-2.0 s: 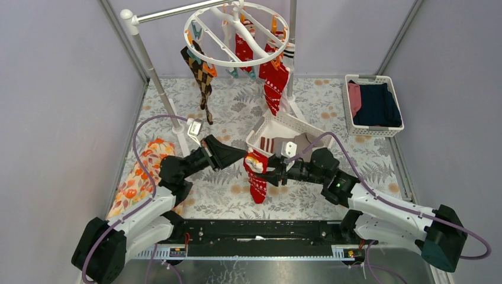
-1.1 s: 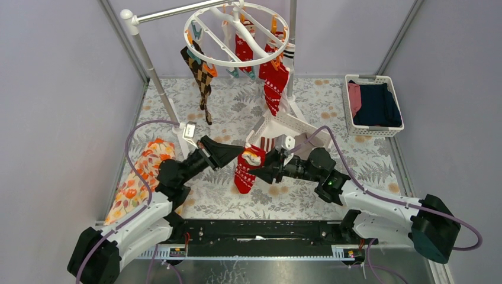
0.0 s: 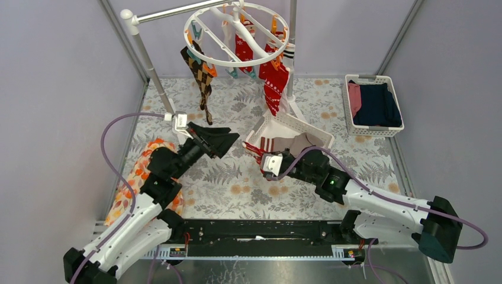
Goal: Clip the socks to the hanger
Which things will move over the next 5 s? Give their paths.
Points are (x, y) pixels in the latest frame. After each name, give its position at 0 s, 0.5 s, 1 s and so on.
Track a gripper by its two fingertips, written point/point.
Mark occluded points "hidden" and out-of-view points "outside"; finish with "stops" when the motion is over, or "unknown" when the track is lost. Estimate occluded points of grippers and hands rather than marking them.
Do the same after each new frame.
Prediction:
red patterned Christmas sock: (260, 159) (261, 156) (264, 139) (265, 125) (258, 134) (255, 150) (254, 158) (254, 156) (252, 152) (248, 139) (245, 138)
robot's left gripper: (232, 129)/(239, 134) (234, 125)/(241, 128) (237, 97)/(246, 96) (238, 90)/(249, 89) (241, 127)/(251, 140) (240, 131)/(249, 149) (244, 140)/(247, 148) (247, 143)/(248, 146) (245, 138)/(245, 138) (244, 121)/(244, 121) (241, 119)/(241, 119)
robot's right gripper: (257, 153)/(257, 153) (260, 141)/(260, 141) (268, 114)/(268, 114) (265, 113)/(265, 113) (259, 122)/(259, 122) (254, 138)/(254, 138) (252, 144)/(252, 144) (252, 145)/(252, 145) (257, 145)/(263, 127) (262, 106)/(276, 86) (240, 98)/(257, 76)

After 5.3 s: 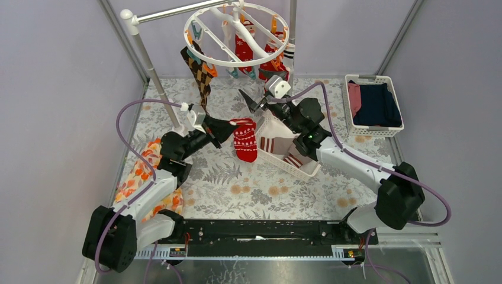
red patterned Christmas sock: (245, 140) (244, 140) (245, 140) (245, 140) (248, 131) (251, 118) (254, 108) (257, 110) (259, 109) stops
robot's left gripper: (239, 121)/(239, 121) (239, 121)/(239, 121) (238, 121)/(238, 121) (239, 121)/(239, 121) (243, 113)/(243, 113) (244, 99)/(244, 99) (247, 88)/(247, 88) (251, 88)/(251, 88) (252, 87)/(252, 87) (251, 84)/(251, 84) (250, 81)/(250, 81)
robot's right gripper: (240, 88)/(258, 69) (237, 79)/(254, 64) (238, 71)/(252, 60) (241, 67)/(251, 60) (242, 67)/(248, 63) (249, 58)/(254, 55) (246, 60)/(250, 57) stops

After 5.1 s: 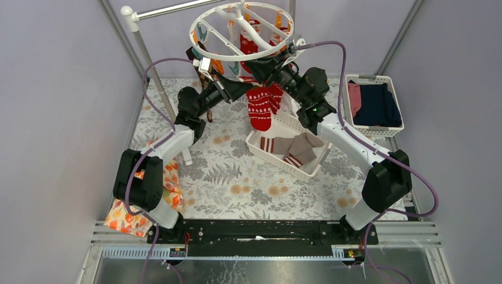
red patterned Christmas sock: (259, 105) (258, 105) (256, 105) (256, 105) (254, 102) (247, 103) (248, 103) (249, 102) (253, 103) stops
robot's left gripper: (250, 81)/(250, 81) (250, 81)/(250, 81) (250, 82)/(250, 82) (245, 88)/(249, 88) (228, 109)/(237, 117) (216, 133)/(229, 143) (214, 143)/(227, 147) (214, 143)/(226, 146) (216, 144)/(226, 146) (226, 146)/(239, 150) (218, 150)/(235, 153)
robot's right gripper: (247, 61)/(250, 58) (247, 61)/(250, 58) (243, 65)/(253, 58) (245, 71)/(260, 59) (262, 91)/(279, 75) (273, 110)/(291, 94) (279, 126)/(298, 114) (290, 129)/(311, 124) (295, 131)/(316, 130) (294, 130)/(316, 132) (297, 133)/(316, 136)

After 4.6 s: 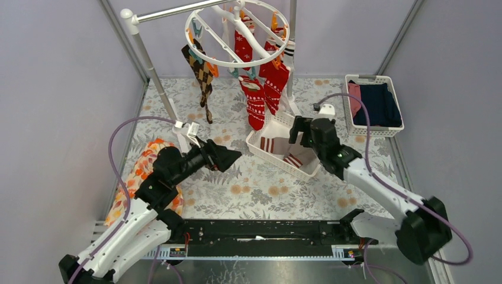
taupe sock with striped cuff: (285, 146) (285, 146) (285, 146) (287, 145) (302, 132) (304, 142) (303, 146) (303, 146) (296, 142) (294, 114) (283, 124)
taupe sock with striped cuff: (301, 151) (301, 151) (301, 151) (302, 153) (309, 136) (307, 145) (305, 149) (307, 151) (301, 150) (289, 150) (288, 150)
robot's left gripper: (228, 148)/(241, 152) (217, 150)/(235, 153) (216, 150)/(234, 153) (216, 150)/(234, 153) (234, 151)/(247, 156) (239, 151)/(250, 157) (239, 152)/(250, 157) (238, 152)/(249, 158) (238, 152)/(249, 158) (245, 151)/(253, 154) (259, 148)/(262, 142)
robot's right gripper: (292, 131)/(314, 132) (298, 133)/(317, 136) (302, 138)/(316, 139) (310, 141)/(311, 141) (311, 121)/(312, 121) (311, 138)/(316, 138) (292, 129)/(307, 126) (289, 143)/(302, 137) (297, 133)/(297, 133) (301, 105)/(301, 105) (288, 114)/(288, 114)

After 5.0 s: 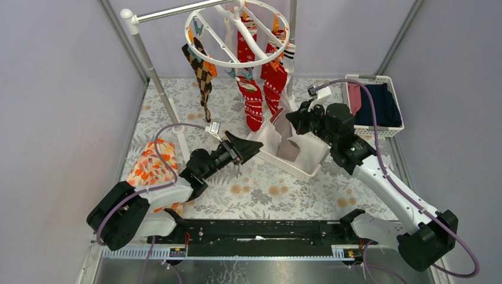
taupe sock with striped cuff: (282, 126) (279, 130) (279, 133) (273, 134) (258, 132) (257, 167) (258, 163) (263, 163) (266, 163) (263, 166) (260, 169)
robot's left gripper: (260, 148)/(262, 142) (271, 140)/(269, 131) (276, 136)/(271, 128) (270, 125)/(270, 125) (263, 129)/(263, 129) (254, 154)/(254, 154) (255, 153)/(255, 153) (254, 158)/(256, 164) (235, 164)/(244, 185) (243, 156)/(254, 174) (249, 150)/(253, 156)
robot's right gripper: (288, 114)/(288, 114) (280, 120)/(280, 120) (281, 123)/(281, 123) (283, 127)/(283, 127) (281, 139)/(293, 129) (274, 152)/(282, 136) (267, 154)/(271, 140) (267, 147)/(267, 147) (267, 148)/(267, 148) (264, 150)/(264, 150) (262, 151)/(262, 151)

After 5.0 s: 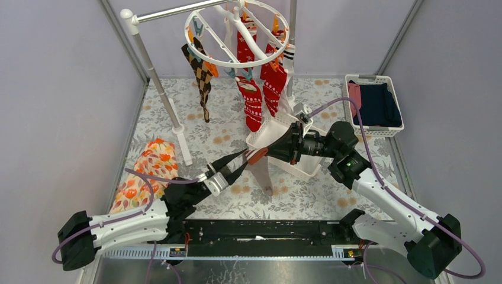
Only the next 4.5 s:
taupe sock with striped cuff: (260, 169) (260, 169) (260, 168) (255, 167) (245, 162) (223, 152) (217, 154) stops
robot's left gripper: (249, 150)/(254, 157) (246, 150)/(248, 153) (246, 147)/(252, 156) (248, 149)/(249, 150) (236, 145)/(236, 145) (214, 137)/(214, 137) (207, 139)/(207, 139) stops
robot's right gripper: (262, 151)/(262, 151) (262, 151)/(262, 151) (261, 152)/(261, 152) (261, 152)/(261, 152) (257, 144)/(261, 133) (227, 130)/(236, 108) (216, 109)/(231, 88) (218, 92)/(236, 76) (218, 79)/(236, 66) (219, 73)/(237, 63)

